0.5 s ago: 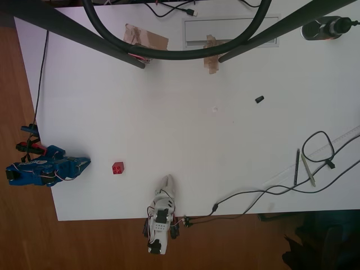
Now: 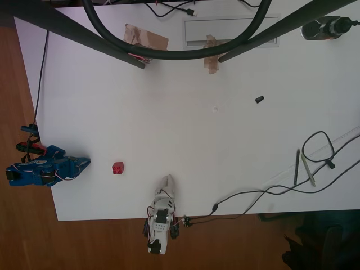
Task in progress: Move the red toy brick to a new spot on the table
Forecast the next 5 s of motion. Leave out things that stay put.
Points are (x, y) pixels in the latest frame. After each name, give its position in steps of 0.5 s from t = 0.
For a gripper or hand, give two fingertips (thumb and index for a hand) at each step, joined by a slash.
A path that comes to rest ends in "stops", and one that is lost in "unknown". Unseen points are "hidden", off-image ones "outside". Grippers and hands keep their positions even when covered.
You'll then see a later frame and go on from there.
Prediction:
red toy brick: (118, 168) (118, 168) (118, 168) (118, 168) (118, 168) (118, 168) (118, 168) (115, 181) (110, 196) (94, 202) (77, 208)
human hand: outside outside outside outside outside outside outside outside (65, 11)/(61, 28) (54, 19)/(49, 37) (44, 28)/(38, 45)
gripper: (92, 160)/(92, 160) (92, 160)/(92, 160) (92, 160)/(92, 160) (92, 160)/(92, 160) (94, 164)/(94, 164) (116, 174)/(116, 167) (121, 174)/(121, 162) (123, 174)/(123, 169) (114, 203)/(117, 198) (79, 221)/(84, 219) (69, 218)/(78, 216)

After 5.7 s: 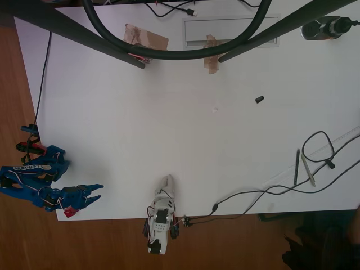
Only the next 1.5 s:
gripper: (104, 196)/(106, 191) (93, 162)/(93, 162) stops

